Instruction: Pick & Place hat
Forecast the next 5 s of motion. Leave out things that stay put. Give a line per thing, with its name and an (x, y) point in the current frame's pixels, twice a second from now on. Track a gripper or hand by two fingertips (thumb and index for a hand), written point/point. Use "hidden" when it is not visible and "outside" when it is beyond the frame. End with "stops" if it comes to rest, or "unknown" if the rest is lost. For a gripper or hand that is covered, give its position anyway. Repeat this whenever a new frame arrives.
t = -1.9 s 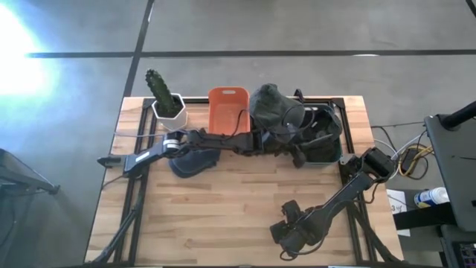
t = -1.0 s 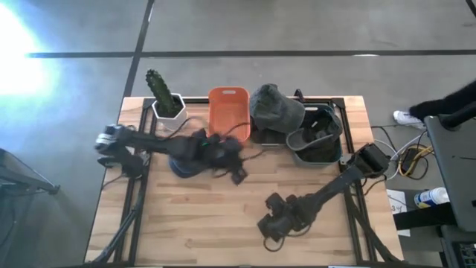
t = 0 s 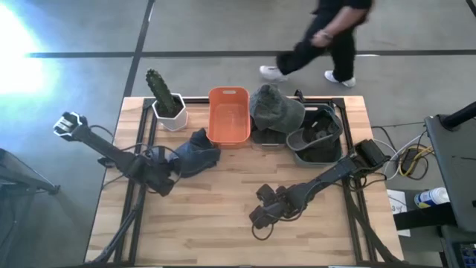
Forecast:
dark navy cap: (195, 153) (195, 153) (199, 152) (199, 146) (199, 140) (211, 132) (222, 127) (230, 124) stops
human hand: (312, 40)/(315, 45) (221, 31)/(225, 35) (145, 10)/(150, 15) outside outside outside outside outside outside outside outside
robot's left gripper: (181, 165)/(186, 163) (175, 164)/(181, 162) (186, 158)/(189, 155) (190, 155)/(191, 154) (195, 145)/(195, 145) (198, 112)/(198, 112) (229, 114)/(229, 114) (225, 126)/(227, 128) (217, 114)/(223, 121) (192, 160)/(199, 163) (174, 180)/(181, 179)

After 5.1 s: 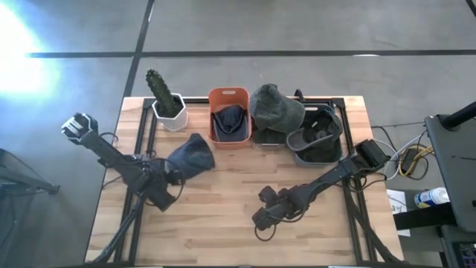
blue denim cap: (191, 159) (195, 155) (197, 152) (198, 147) (209, 124) (221, 101) (230, 110) (231, 116) (231, 120) stops
robot's left gripper: (173, 178)/(180, 177) (174, 172)/(180, 171) (184, 164)/(187, 162) (186, 159)/(187, 158) (198, 159)/(198, 159) (209, 112)/(209, 112) (226, 127)/(227, 127) (224, 123)/(226, 127) (211, 135)/(214, 138) (199, 156)/(201, 160) (200, 174)/(201, 178)
robot's right gripper: (259, 214)/(266, 208) (259, 214)/(265, 208) (260, 217)/(267, 211) (261, 217)/(267, 211) (261, 217)/(267, 211) (260, 215)/(266, 209) (260, 215)/(267, 210) (260, 215)/(267, 210) (259, 214)/(265, 208) (260, 178)/(264, 170) (295, 147)/(298, 141)

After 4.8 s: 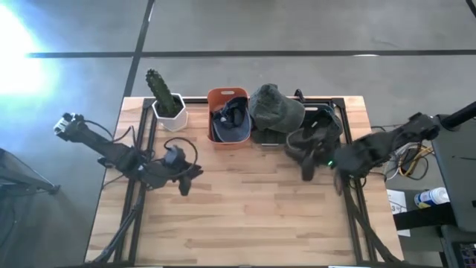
robot's left gripper: (200, 166)/(202, 170) (195, 180)/(193, 183) (189, 167)/(187, 170) (194, 160)/(193, 163) stops
robot's right gripper: (284, 153)/(288, 145) (299, 166)/(296, 157) (309, 169)/(304, 161) (309, 168)/(305, 159) (302, 174)/(300, 165) stops

